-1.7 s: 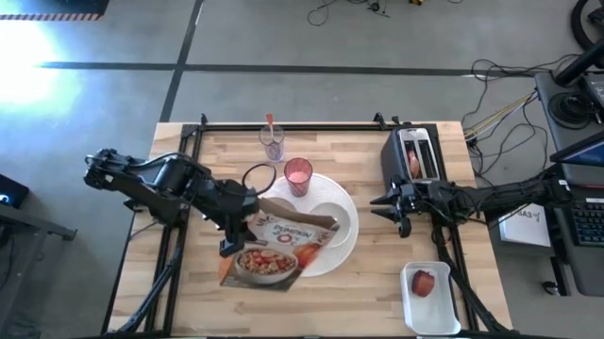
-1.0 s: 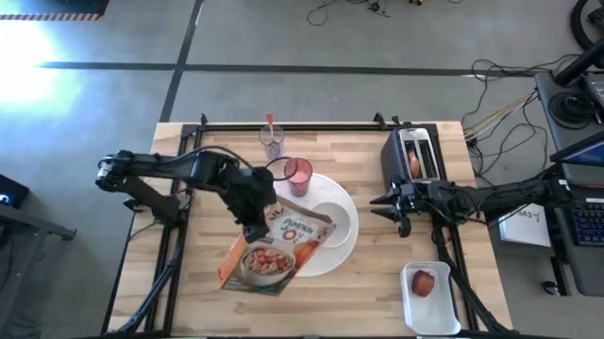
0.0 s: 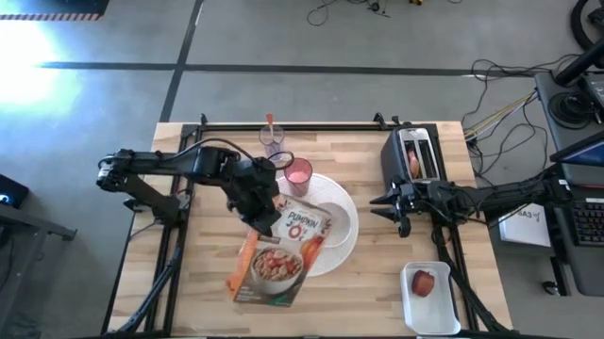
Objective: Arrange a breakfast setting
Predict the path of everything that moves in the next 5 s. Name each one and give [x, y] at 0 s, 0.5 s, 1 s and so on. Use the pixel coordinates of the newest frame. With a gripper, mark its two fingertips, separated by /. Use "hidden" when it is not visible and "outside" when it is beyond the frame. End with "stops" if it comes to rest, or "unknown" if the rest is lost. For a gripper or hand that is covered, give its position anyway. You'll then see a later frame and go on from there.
orange cereal box: [283, 250] [289, 254] [294, 258] [304, 259] [308, 261] [311, 261] [315, 261] [317, 260] [319, 260] [320, 260] [311, 263]
robot's left gripper: [270, 236]/[270, 236] [269, 236]/[269, 236] [285, 226]/[285, 226] [295, 226]/[295, 226] [295, 226]/[295, 226] [295, 227]/[295, 227] [297, 225]/[297, 225] [303, 223]/[303, 223] [303, 223]/[303, 223] [303, 223]/[303, 223] [299, 227]/[299, 227]

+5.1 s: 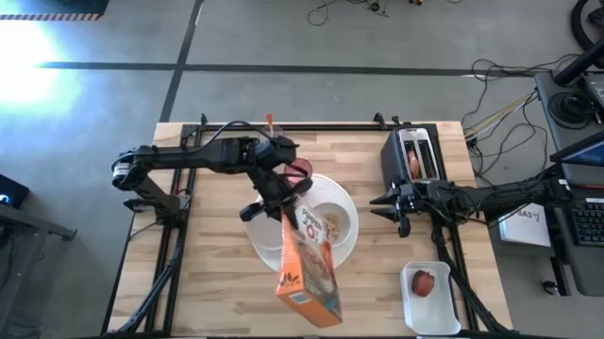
orange cereal box: [309, 264] [294, 265] [287, 264] [281, 260] [268, 243] [238, 229] [239, 212] [240, 195] [235, 172] [226, 153] [216, 145]
robot's left gripper: [297, 228]/[297, 228] [288, 232]/[288, 232] [282, 237]/[282, 237] [275, 244]/[275, 244] [255, 238]/[255, 238] [223, 228]/[223, 228] [221, 213]/[221, 213] [224, 197]/[224, 197] [224, 181]/[224, 181] [221, 166]/[221, 166] [215, 159]/[215, 159]

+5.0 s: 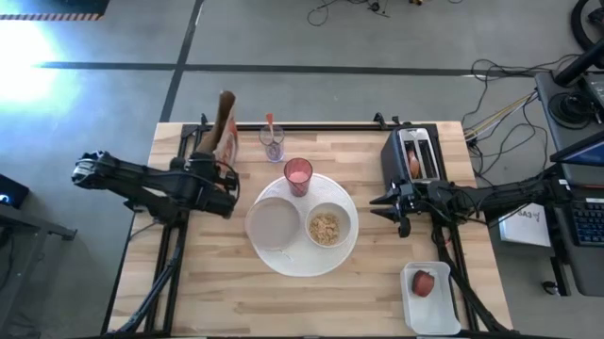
robot's left gripper: [215, 159]/[215, 159] [212, 161]/[212, 161] [209, 159]/[209, 159] [207, 159]/[209, 159] [202, 161]/[212, 162] [199, 170]/[215, 170] [194, 185]/[214, 186] [204, 201]/[223, 206] [233, 208]/[248, 219] [249, 204]/[263, 219] [251, 196]/[264, 211]

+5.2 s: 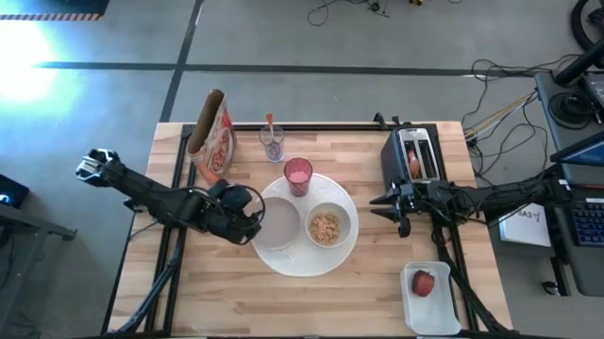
robot's right gripper: [370, 210]/[369, 204] [369, 207]/[369, 200] [369, 204]/[369, 198] [369, 195]/[369, 189] [369, 188]/[369, 183] [371, 199]/[375, 197] [372, 202]/[377, 199] [388, 183]/[398, 180] [393, 170]/[404, 167] [401, 158]/[411, 155] [405, 162]/[415, 159]

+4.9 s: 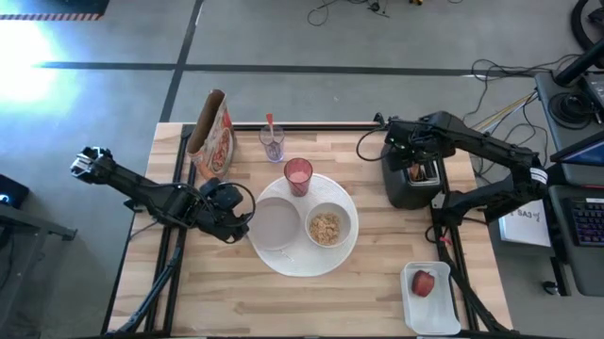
bagel half: [413, 166] [413, 166] [413, 166] [411, 164] [401, 157] [362, 164] [320, 196] [290, 218] [283, 224] [281, 228] [280, 230]
robot's right gripper: [404, 161]/[415, 158] [406, 162]/[413, 160] [407, 163]/[409, 163] [405, 158]/[405, 158] [402, 147]/[402, 147] [368, 159]/[368, 159] [327, 195]/[327, 195] [298, 217]/[298, 216] [287, 220]/[287, 219] [285, 221]/[284, 218] [285, 211]/[285, 200]

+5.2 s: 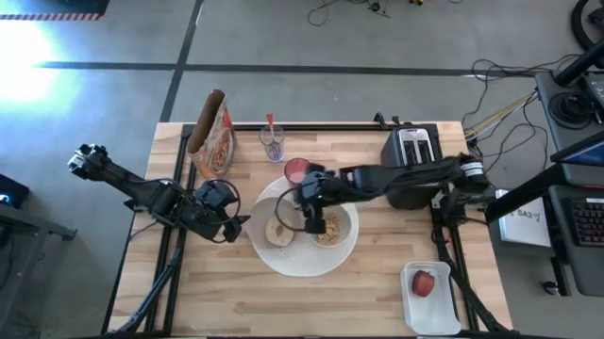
red apple: [423, 283] [423, 283] [423, 283] hidden hidden [423, 283] [423, 283] [424, 283] [425, 286] [425, 292] [426, 296]
robot's left gripper: [239, 200]/[250, 216] [241, 201]/[252, 217] [242, 203]/[250, 221] [243, 208]/[248, 227] stops
robot's right gripper: [295, 206]/[295, 196] [345, 234]/[348, 226] [376, 273]/[385, 266] [396, 291]/[413, 289] [419, 294]/[437, 294] [416, 287]/[433, 287] [417, 279]/[433, 278] [419, 278]/[429, 277] [421, 282]/[429, 281] [424, 290]/[431, 288] [424, 292]/[431, 290]

